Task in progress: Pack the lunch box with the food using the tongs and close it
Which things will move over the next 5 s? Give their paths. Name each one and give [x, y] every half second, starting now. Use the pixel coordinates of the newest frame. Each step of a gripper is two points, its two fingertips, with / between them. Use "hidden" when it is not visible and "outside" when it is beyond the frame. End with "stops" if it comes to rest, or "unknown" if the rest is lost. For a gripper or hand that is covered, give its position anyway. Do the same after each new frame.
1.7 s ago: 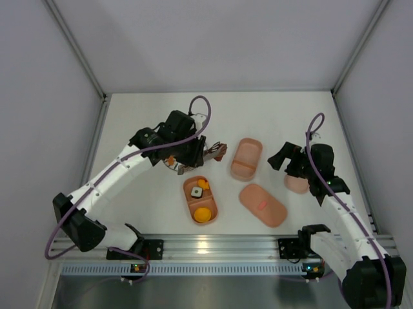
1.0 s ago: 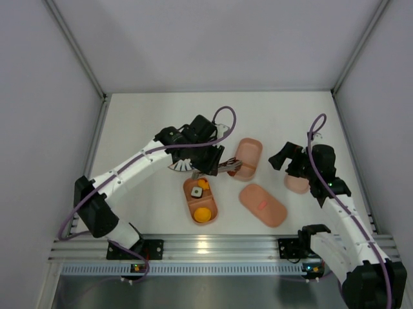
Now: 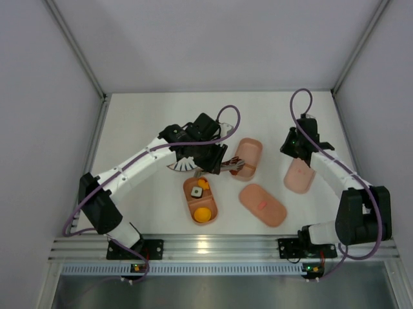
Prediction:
robot's right gripper: [281, 149]/[284, 150] [271, 150]/[273, 150] [262, 142]/[264, 142] [263, 139]/[265, 139] [267, 158]/[269, 158] [255, 146]/[257, 146] [246, 135]/[248, 135] [247, 136]/[250, 136] stops

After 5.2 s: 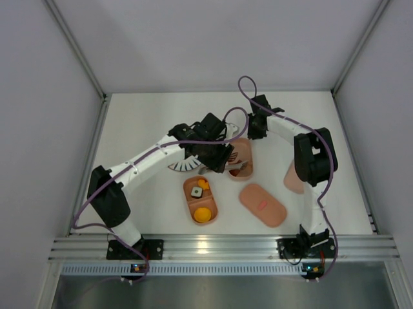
metal tongs: [223, 166] [226, 168] [222, 160] [194, 161] [166, 161] [168, 161] [170, 161] [170, 160] [171, 162] [174, 158] [183, 158]
orange fried food piece: hidden hidden hidden hidden [170, 157] hidden hidden hidden [175, 149] hidden [190, 145]
robot's left gripper: [214, 165]/[223, 171] [217, 168]/[226, 174] [214, 162]/[223, 168] [164, 146]/[176, 145] [156, 170]/[168, 167] [163, 169]/[173, 167] [164, 170]/[173, 168] [164, 171]/[175, 169] [166, 172]/[174, 171] [169, 168]/[177, 167] [178, 164]/[187, 163]
robot's right gripper: [249, 138]/[252, 139] [250, 138]/[252, 138] [252, 137]/[255, 137] [262, 135]/[265, 135] [260, 146]/[264, 146] stops

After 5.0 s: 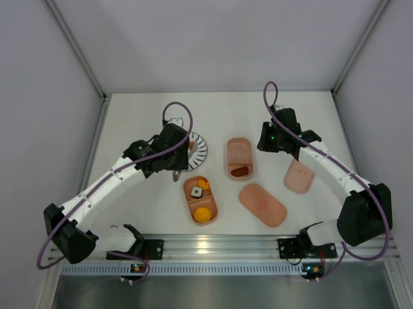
metal tongs: [183, 158] [204, 164] [213, 168] [222, 172] [227, 175] [222, 175] [223, 175] [215, 173] [214, 176] [215, 178] [217, 179]
orange fried food piece: [190, 145] [214, 149] [224, 154] [233, 159] [239, 163] [232, 165] [234, 168] [235, 169] stops
robot's left gripper: [178, 164]/[187, 163] [196, 167]/[205, 168] [214, 173]/[222, 175] [221, 177]/[229, 179] [219, 177]/[227, 179] [215, 177]/[224, 180] [214, 176]/[226, 179] [213, 174]/[219, 176] [212, 179]/[216, 180] [211, 183]/[215, 185] [213, 185]/[217, 186]
robot's right gripper: [258, 146]/[261, 147] [259, 146]/[262, 146] [259, 146]/[263, 146] [260, 149]/[263, 149] [260, 150]/[263, 150] [260, 150]/[263, 150] [259, 150]/[263, 151] [259, 150]/[263, 151] [259, 153]/[262, 153] [258, 155]/[261, 156] [257, 158]/[260, 159]

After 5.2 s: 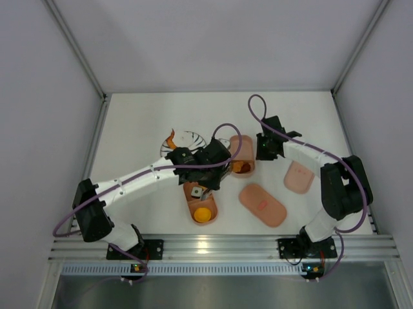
robot's right gripper: [257, 158]/[260, 159] [253, 160]/[257, 160] [252, 159]/[257, 159] [248, 151]/[254, 151] [245, 149]/[249, 149] [247, 149]/[247, 149] [247, 149]/[247, 149] [247, 153]/[247, 153] stops

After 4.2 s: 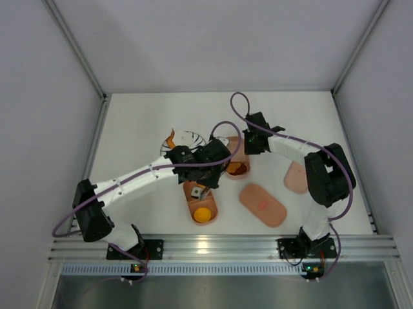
metal tongs: [215, 178] [217, 179] [219, 181] [221, 182] [214, 180] [214, 186] [214, 185] [213, 183] [212, 179] [210, 173] [196, 160]
robot's left gripper: [212, 183]/[216, 184] [214, 185]/[218, 187] [223, 189]/[227, 191] [217, 186]/[221, 188] [212, 183]/[216, 185] [211, 190]/[215, 191] [214, 195]/[218, 197] [212, 191]/[217, 193] [208, 184]/[217, 188] [206, 179]/[216, 183] [184, 163]/[195, 165]
robot's right gripper: [247, 153]/[247, 153] [247, 153]/[247, 153] [248, 152]/[248, 152] [247, 153]/[247, 153] [247, 153]/[247, 153] [247, 153]/[247, 153] [247, 153]/[247, 153] [247, 153]/[247, 153] [244, 151]/[250, 151] [243, 143]/[250, 143] [246, 138]/[253, 139]

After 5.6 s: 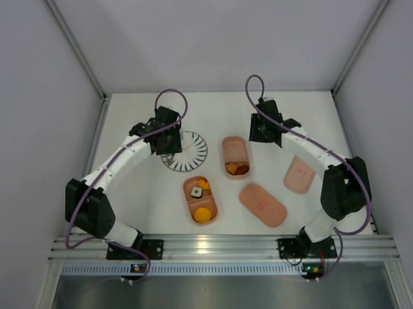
metal tongs: [172, 141] [172, 142] [172, 143] [173, 146] [176, 149] [178, 149] [180, 148] [181, 149] stops
white dumpling: [184, 140] [184, 140] [184, 140] [186, 140] [191, 140] [195, 140] [198, 139] [199, 138] [199, 138] [198, 139] [196, 141]
robot's left gripper: [168, 152]/[178, 151] [168, 152]/[178, 151] [168, 154]/[178, 152] [169, 156]/[178, 155] [175, 157]/[180, 157] [177, 156]/[181, 155] [180, 154]/[184, 154] [180, 156]/[184, 156] [180, 159]/[184, 159] stops

